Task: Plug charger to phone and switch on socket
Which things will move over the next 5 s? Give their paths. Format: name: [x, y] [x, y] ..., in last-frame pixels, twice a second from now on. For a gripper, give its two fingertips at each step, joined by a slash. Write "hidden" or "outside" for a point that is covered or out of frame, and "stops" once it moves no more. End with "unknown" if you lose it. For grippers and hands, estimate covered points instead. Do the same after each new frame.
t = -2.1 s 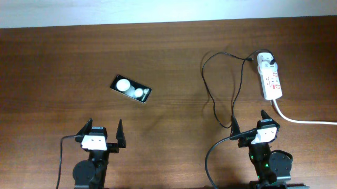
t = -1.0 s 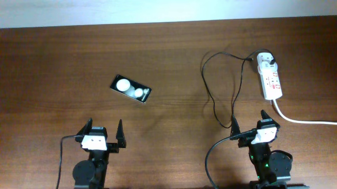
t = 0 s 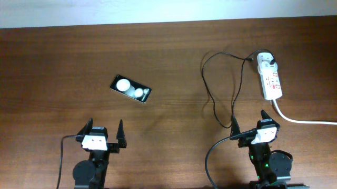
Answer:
robot's left gripper: [93, 119]/[121, 120] [85, 111]/[116, 114] [111, 108]/[136, 109] [99, 94]/[121, 76] [118, 95]/[132, 77] [126, 97]/[139, 80] [125, 94]/[138, 77] [124, 95]/[136, 78] [128, 93]/[140, 77] stops

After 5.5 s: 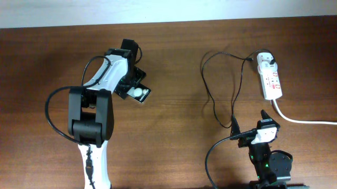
black smartphone: [131, 89] [130, 89] [130, 90] [128, 82] [137, 96] [146, 110] [156, 119] [157, 120] [157, 120] [157, 120] [157, 117]
robot's left gripper: [125, 99]/[139, 85] [126, 99]/[139, 85] [127, 97]/[137, 85] [121, 86]/[133, 73] [87, 115]/[104, 98] [126, 130]/[134, 114] [156, 127]/[162, 111] [156, 128]/[162, 111] [156, 128]/[163, 111] [156, 128]/[162, 111] [157, 123]/[162, 105]
robot's right gripper: [234, 115]/[262, 111] [234, 115]/[262, 111] [234, 115]/[262, 111] [234, 115]/[262, 111] [234, 115]/[262, 111] [234, 115]/[262, 111] [234, 115]/[262, 111] [231, 115]/[253, 113] [211, 134]/[221, 131] [219, 110]/[236, 113] [164, 122]/[189, 119]

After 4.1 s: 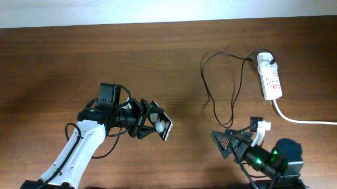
black smartphone: [157, 120] [157, 120] [157, 116] [157, 111] [157, 107] [164, 102] [166, 98] [161, 98] [155, 100] [149, 102] [146, 102]
robot's left gripper: [156, 128]/[162, 111] [156, 128]/[162, 111] [158, 119]/[162, 102] [158, 118]/[161, 100] [158, 114]/[160, 96] [158, 115]/[160, 93] [107, 155]/[120, 135] [138, 127]/[133, 102] [151, 112]/[147, 91] [148, 105]/[145, 90] [146, 98]/[146, 96]
robot's right gripper: [213, 133]/[226, 131] [202, 109]/[222, 110] [160, 118]/[185, 116] [161, 111]/[174, 110] [164, 109]/[168, 109] [166, 109]/[166, 109] [177, 98]/[178, 98] [168, 99]/[168, 99] [158, 100]/[158, 101] [152, 103]/[152, 103] [150, 103]/[150, 104]

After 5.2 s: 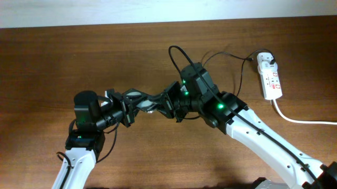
black smartphone: [145, 102] [136, 143] [143, 132] [147, 133] [148, 129] [153, 112] [154, 103] stops
black charger cable: [230, 83] [230, 83] [230, 83] [230, 83] [230, 83] [230, 83] [230, 83] [229, 89] [230, 92] [231, 94] [228, 105]
robot's left gripper: [146, 97]/[145, 96] [138, 141]/[138, 140] [148, 129]/[148, 129] [156, 128]/[156, 127] [155, 127]/[155, 127] [163, 103]/[163, 103] [161, 100]/[161, 100] [161, 98]/[161, 98] stops
robot's right gripper: [151, 99]/[154, 106] [196, 118]/[220, 132] [198, 118]/[222, 132] [198, 118]/[222, 132] [201, 122]/[226, 136] [196, 107]/[219, 121] [217, 43]/[233, 59] [199, 66]/[199, 66] [206, 64]/[223, 69] [215, 67]/[216, 68] [201, 81]/[201, 81]

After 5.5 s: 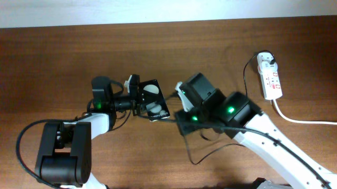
black smartphone: [154, 100] [153, 98] [153, 98] [153, 98] [153, 98] [153, 98] [153, 98] [153, 98] [151, 97] [145, 95] [144, 95]
black charger cable: [225, 119] [220, 122] [219, 122] [219, 122] [219, 121] [219, 121] [218, 121] [218, 121] [217, 122] [215, 121] [214, 121]
robot's left gripper: [161, 98]/[161, 97] [160, 95]/[160, 95] [160, 95]/[160, 95] [160, 96]/[160, 96] [160, 96]/[160, 95] [160, 96]/[160, 95] [160, 96]/[160, 95] [161, 98]/[161, 97] [159, 93]/[159, 93] [151, 91]/[151, 91] [152, 92]/[152, 92]
robot's right gripper: [179, 122]/[179, 122] [166, 131]/[166, 130] [165, 130]/[165, 130] [166, 128]/[166, 128] [164, 128]/[165, 128] [165, 127]/[165, 127] [164, 127]/[165, 127] [162, 116]/[162, 116] [163, 129]/[164, 129] [156, 127]/[156, 127] [157, 125]/[157, 125]

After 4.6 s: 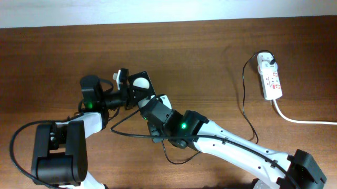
black smartphone: [144, 95] [144, 95] [144, 95] [144, 95] [141, 93] [139, 91] [139, 92] [144, 98] [150, 100] [183, 100] [181, 102]
black charger cable: [214, 121] [214, 121] [214, 121] [214, 121] [213, 120] [211, 119] [211, 119] [211, 121] [213, 122] [225, 123] [223, 124]
robot's left gripper: [152, 92]/[152, 92] [152, 92]/[152, 92] [152, 94]/[152, 93] [151, 92]/[151, 92] [152, 94]/[152, 93] [151, 95]/[151, 94] [149, 92]/[149, 92] [152, 96]/[152, 96] [152, 99]/[152, 99] [189, 97]/[189, 97] [187, 101]/[188, 101]
robot's right gripper: [157, 125]/[158, 125] [157, 125]/[157, 125] [157, 126]/[157, 126] [157, 127]/[157, 127] [156, 127]/[156, 127] [154, 126]/[154, 126] [152, 122]/[156, 120] [153, 129]/[157, 128] [146, 131]/[166, 124] [195, 133]/[226, 127] [199, 129]/[231, 130]

